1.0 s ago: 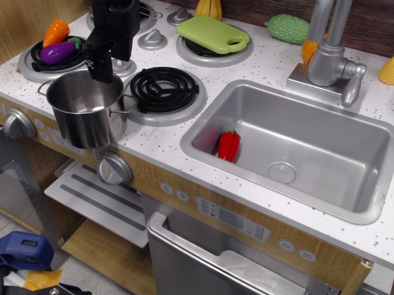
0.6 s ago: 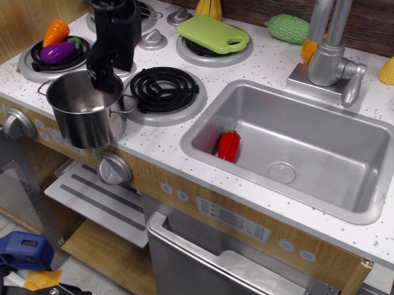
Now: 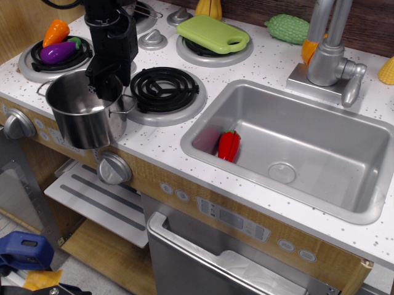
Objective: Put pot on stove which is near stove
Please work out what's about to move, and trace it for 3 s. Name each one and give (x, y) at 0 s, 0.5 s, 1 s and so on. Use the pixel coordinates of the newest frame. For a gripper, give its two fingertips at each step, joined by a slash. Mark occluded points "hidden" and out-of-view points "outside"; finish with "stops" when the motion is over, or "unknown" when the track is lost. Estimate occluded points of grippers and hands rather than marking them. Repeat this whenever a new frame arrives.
stainless steel pot with two handles: (87, 109) (98, 115) (102, 94) (122, 78) (148, 73) (154, 71) (159, 69)
black robot gripper: (110, 101)/(124, 85) (114, 94)/(119, 87) (120, 73)/(126, 67) (141, 59)/(146, 52) (166, 53)/(171, 47) (171, 53)/(176, 47) (176, 54)/(181, 48)

